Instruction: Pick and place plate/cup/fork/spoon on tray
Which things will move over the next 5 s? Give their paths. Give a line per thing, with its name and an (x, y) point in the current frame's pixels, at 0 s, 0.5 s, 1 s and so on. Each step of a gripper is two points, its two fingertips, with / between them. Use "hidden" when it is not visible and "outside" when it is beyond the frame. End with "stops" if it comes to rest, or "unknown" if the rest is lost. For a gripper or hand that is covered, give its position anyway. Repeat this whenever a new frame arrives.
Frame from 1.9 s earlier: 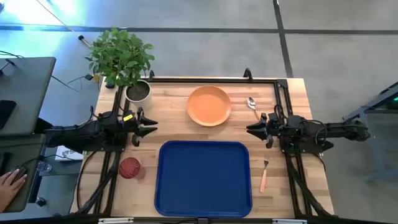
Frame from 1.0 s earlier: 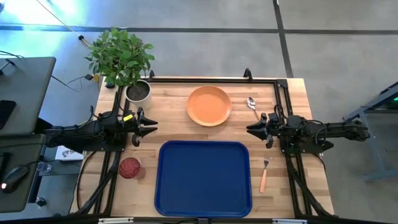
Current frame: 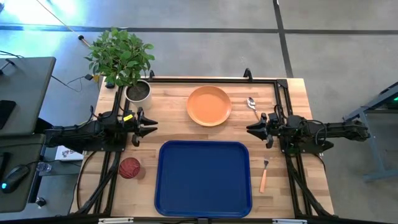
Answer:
robot's left gripper: (158, 124)/(157, 129) (158, 124)/(157, 129) (158, 124)/(157, 129) (158, 124)/(157, 129) (155, 119)/(154, 123) (150, 113)/(149, 117) (146, 109)/(144, 114) (142, 110)/(140, 116) (138, 114)/(136, 121) (132, 120)/(130, 126) (124, 131)/(124, 135)

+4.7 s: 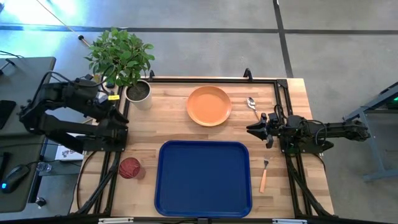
red translucent cup: (132, 169) (132, 169) (132, 169) (132, 169) (132, 169) (132, 169) (132, 169) (132, 169) (135, 168) (139, 168) (142, 167)
robot's left gripper: (130, 122)/(129, 128) (122, 132)/(123, 136) (122, 137)/(123, 141) (125, 145)/(125, 152) (128, 156)/(127, 164) (133, 156)/(134, 163) (132, 155)/(132, 162) (134, 156)/(134, 161) (137, 159)/(137, 159) (136, 160)/(136, 160) (139, 156)/(139, 156)

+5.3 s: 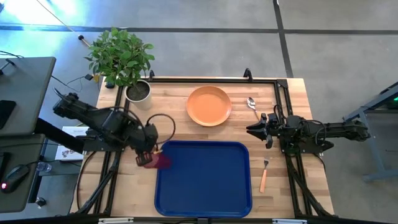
red translucent cup: (155, 160) (167, 150) (167, 151) (168, 152) (168, 154) (168, 154) (168, 153) (168, 152) (168, 150) stops
robot's left gripper: (149, 148)/(149, 148) (161, 140)/(161, 140) (165, 142)/(165, 142) (167, 142)/(167, 143) (167, 143)/(167, 144) (167, 144)/(167, 145) (167, 145)/(167, 147) (167, 142)/(168, 147) (167, 140)/(168, 145) (169, 136)/(169, 141) (169, 132)/(169, 137)

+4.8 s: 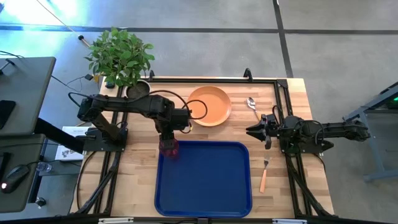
robot's left gripper: (168, 133)/(169, 138) (173, 131)/(174, 136) (182, 129)/(184, 134) (185, 129)/(186, 133) (179, 130)/(180, 136) (173, 135)/(174, 138) (164, 134)/(164, 135) (153, 134)/(153, 134) (147, 136)/(147, 136) (144, 134)/(144, 134) (146, 136)/(146, 136)
robot's right gripper: (246, 133)/(246, 130) (246, 133)/(246, 130) (246, 131)/(246, 129) (246, 125)/(246, 124) (258, 107)/(258, 104) (247, 104)/(248, 100) (233, 110)/(234, 107) (223, 113)/(224, 110) (216, 115)/(217, 110) (212, 124)/(212, 118) (211, 130)/(211, 124)

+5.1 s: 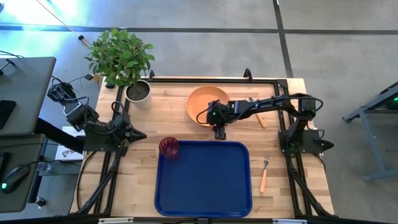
orange plate: (209, 106) (209, 106) (213, 106) (217, 110) (220, 113) (225, 133) (228, 164) (217, 171) (206, 178) (201, 181) (201, 180)
robot's left gripper: (147, 137)/(147, 137) (147, 137)/(147, 137) (147, 137)/(147, 137) (145, 142)/(145, 142) (145, 143)/(145, 143) stops
robot's right gripper: (211, 130)/(211, 124) (212, 129)/(212, 125) (212, 127)/(212, 127) (212, 128)/(212, 128) (212, 133)/(212, 133) (221, 154)/(221, 154) (233, 188)/(233, 188) (224, 204)/(224, 204) (214, 208)/(214, 208) (212, 205)/(212, 205) (210, 205)/(210, 205)

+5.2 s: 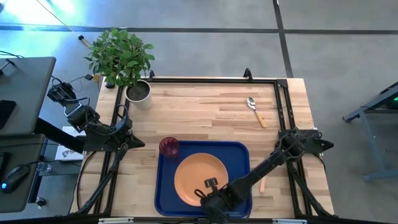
robot's left gripper: (145, 145)/(145, 145) (145, 145)/(145, 145) (145, 145)/(145, 145) (145, 143)/(145, 146) (147, 137)/(147, 141) (147, 135)/(147, 139) (148, 123)/(149, 127) (154, 111)/(155, 114) (154, 104)/(156, 107) (154, 100)/(155, 103) (153, 98)/(155, 101)
robot's right gripper: (209, 205)/(209, 205) (210, 208)/(209, 205) (208, 210)/(207, 206) (204, 189)/(205, 185) (203, 160)/(205, 157) (207, 141)/(213, 136) (231, 121)/(236, 116) (237, 107)/(242, 101) (245, 95)/(249, 90) (251, 89)/(256, 85) (256, 96)/(261, 93)

